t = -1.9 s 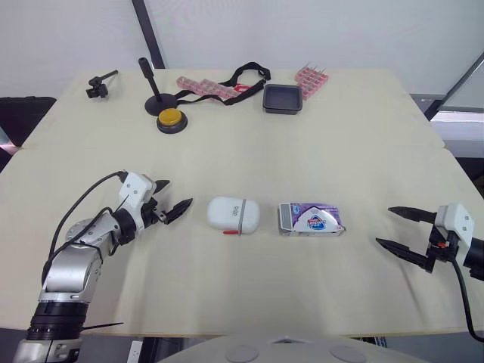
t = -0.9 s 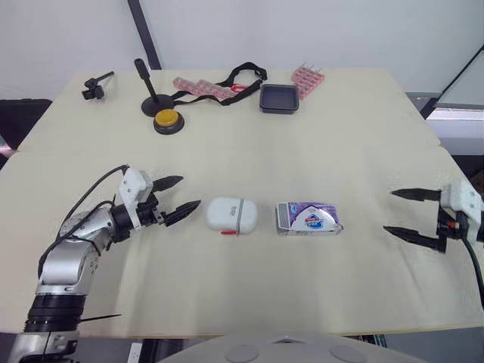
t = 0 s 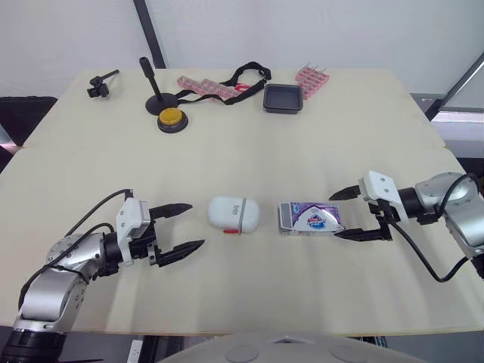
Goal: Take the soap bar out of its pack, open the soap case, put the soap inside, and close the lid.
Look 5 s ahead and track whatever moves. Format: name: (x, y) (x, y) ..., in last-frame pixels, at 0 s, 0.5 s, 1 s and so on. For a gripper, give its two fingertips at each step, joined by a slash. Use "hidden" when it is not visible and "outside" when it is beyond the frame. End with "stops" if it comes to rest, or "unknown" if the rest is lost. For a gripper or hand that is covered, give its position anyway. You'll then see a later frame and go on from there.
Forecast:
purple and white soap carton: (310, 219) (310, 219) (310, 219) (309, 220) (308, 221) (311, 217) (315, 212) (323, 204) (348, 197) (390, 171) (402, 159)
left gripper: (192, 206)/(205, 240) (193, 203)/(205, 238) (194, 201)/(206, 236) (194, 201)/(206, 236) (194, 201)/(206, 236) (194, 201)/(206, 236) (195, 201)/(207, 235) (196, 202)/(208, 235) (204, 196)/(216, 229) (204, 198)/(214, 232) (203, 200)/(213, 234)
right gripper: (328, 200)/(334, 234) (330, 201)/(332, 234) (331, 203)/(331, 232) (332, 205)/(332, 229) (333, 206)/(333, 226) (337, 201)/(338, 220) (342, 194)/(343, 214) (350, 186)/(352, 204) (374, 179)/(377, 199) (419, 173)/(408, 183) (430, 173)/(411, 176)

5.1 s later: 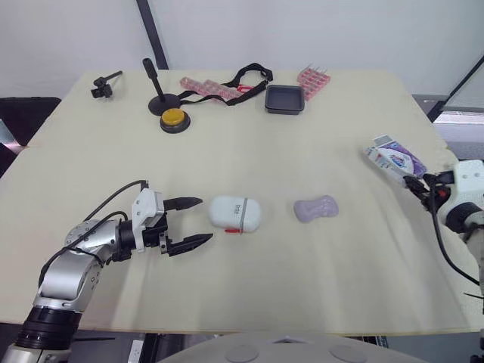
purple and white soap carton: (396, 160) (385, 168) (377, 171) stops
white soap case body: (227, 215) (227, 215) (227, 215) (227, 215) (227, 215) (227, 215) (227, 215) (231, 210) (238, 200) (263, 181) (265, 188)
white soap case lid: (251, 216) (251, 216) (251, 216) (251, 216) (251, 216) (251, 216) (251, 216) (257, 210) (265, 200) (293, 178) (296, 187)
left gripper: (203, 200)/(213, 234) (202, 203)/(213, 236) (202, 200)/(213, 234) (211, 199)/(217, 233) (220, 198)/(221, 232) (228, 197)/(226, 231) (237, 196)/(231, 229) (238, 192)/(234, 225) (245, 181)/(243, 216) (267, 160)/(270, 200) (270, 167)/(271, 206)
right gripper: (422, 175)/(403, 177) (411, 180)/(394, 182) (417, 184)/(386, 193) (400, 193)/(376, 210) (382, 202)/(366, 228) (364, 211)/(356, 246) (355, 216)/(352, 256) (353, 207)/(349, 244) (346, 190)/(342, 222) (298, 179)/(290, 188) (293, 180)/(284, 187)

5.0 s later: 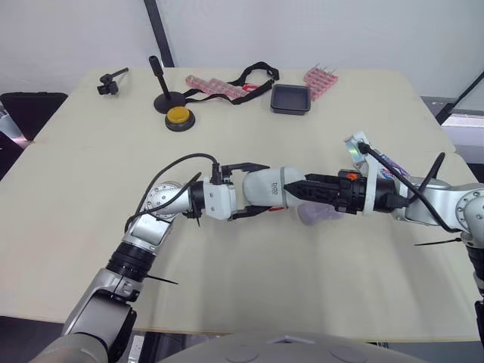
white soap case body: (265, 188) (264, 190) (265, 192) (266, 194) (263, 198) (260, 202) (257, 202) (253, 200) (250, 197) (250, 200) (249, 202)
white soap case lid: (296, 187) (295, 189) (304, 196) (321, 203) (343, 207) (365, 211) (373, 212) stops
gray ribbed soap tray: hidden hidden hidden (275, 194) (271, 198) (268, 203) (264, 203) (260, 200) (256, 198) (256, 202) (264, 207)
left gripper: (270, 167)/(271, 206) (269, 169)/(271, 209) (270, 171)/(271, 211) (270, 173)/(272, 213) (267, 178)/(268, 217) (264, 182)/(265, 221) (261, 183)/(262, 221) (256, 181)/(258, 218) (252, 180)/(254, 215) (252, 183)/(251, 218) (251, 186)/(249, 219)
right gripper: (293, 180)/(284, 187) (296, 184)/(288, 191) (306, 192)/(300, 197) (322, 199)/(317, 205) (346, 201)/(341, 211) (371, 203)/(365, 217) (381, 212)/(374, 232) (382, 224)/(373, 253) (382, 236)/(372, 275) (382, 238)/(371, 278) (380, 239)/(370, 279)

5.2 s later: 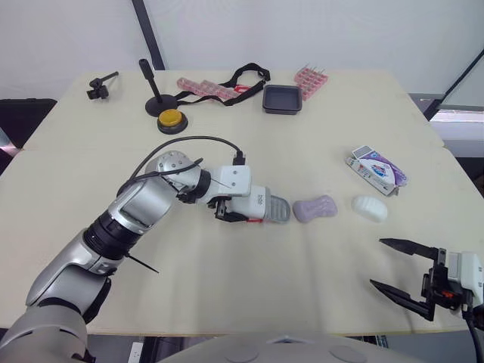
lavender soap bar: (315, 209) (315, 209) (315, 209) (315, 209) (315, 209) (315, 209) (315, 209) (314, 207) (303, 201) (281, 200) (267, 212)
white soap case body: (249, 202) (232, 205) (220, 210) stops
left gripper: (250, 187)/(249, 219) (233, 189)/(231, 220) (224, 194)/(219, 225) (225, 180)/(224, 216) (211, 205)/(213, 247) (212, 221)/(216, 265) (213, 219)/(221, 261) (213, 219)/(222, 261) (207, 218)/(217, 258) (198, 215)/(211, 253) (199, 216)/(212, 253)
right gripper: (379, 240)/(369, 280) (377, 239)/(368, 278) (377, 233)/(366, 271) (377, 228)/(368, 266) (354, 193)/(352, 234) (312, 180)/(316, 214) (308, 188)/(314, 221) (306, 194)/(312, 219) (298, 190)/(301, 211) (276, 189)/(278, 211) (262, 198)/(266, 223)

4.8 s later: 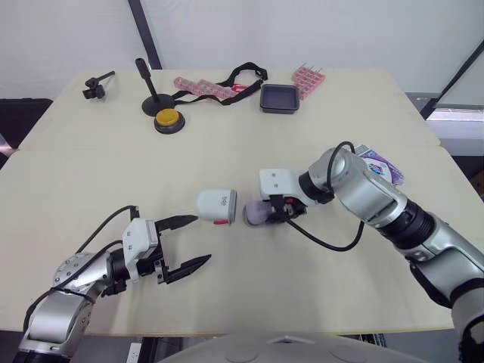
left gripper: (198, 217)/(212, 254) (200, 215)/(213, 252) (207, 205)/(216, 242) (217, 191)/(219, 226) (219, 189)/(219, 225) (218, 191)/(217, 228) (219, 192)/(218, 227) (220, 191)/(220, 225) (220, 191)/(220, 226) (217, 197)/(216, 232) (217, 198)/(216, 234)
right gripper: (262, 200)/(265, 222) (262, 195)/(267, 225) (275, 196)/(277, 231) (295, 201)/(295, 240) (304, 207)/(302, 246) (311, 213)/(307, 251) (311, 213)/(307, 253) (320, 217)/(311, 254) (315, 211)/(306, 245) (282, 191)/(283, 227) (269, 197)/(270, 231)

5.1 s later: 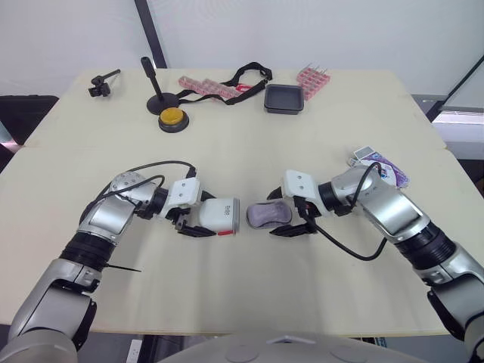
lavender soap bar: (269, 213) (269, 213) (270, 212) (270, 212) (262, 213) (262, 212) (262, 212) (260, 212) (258, 212) (253, 211) (247, 211)
white soap case body: (219, 216) (220, 216) (222, 216) (226, 215) (231, 213) (234, 213) (238, 213) (238, 213) (237, 213) (239, 212) (241, 211)
gray ribbed soap tray: (269, 215) (269, 214) (270, 214) (269, 214) (262, 215) (261, 214) (261, 214) (260, 214) (258, 214) (253, 213) (247, 213)
left gripper: (217, 198)/(216, 234) (218, 200)/(217, 235) (220, 199)/(219, 234) (224, 198)/(224, 233) (228, 197)/(229, 231) (232, 197)/(233, 231) (236, 197)/(237, 230) (236, 197)/(237, 230) (235, 197)/(236, 231) (236, 196)/(237, 230) (239, 195)/(240, 228)
right gripper: (267, 199)/(268, 233) (265, 200)/(266, 229) (267, 201)/(269, 225) (267, 201)/(270, 226) (261, 201)/(264, 227) (263, 199)/(266, 229) (266, 197)/(268, 232) (271, 201)/(273, 226) (278, 207)/(278, 217) (276, 209)/(276, 214) (270, 209)/(270, 214)

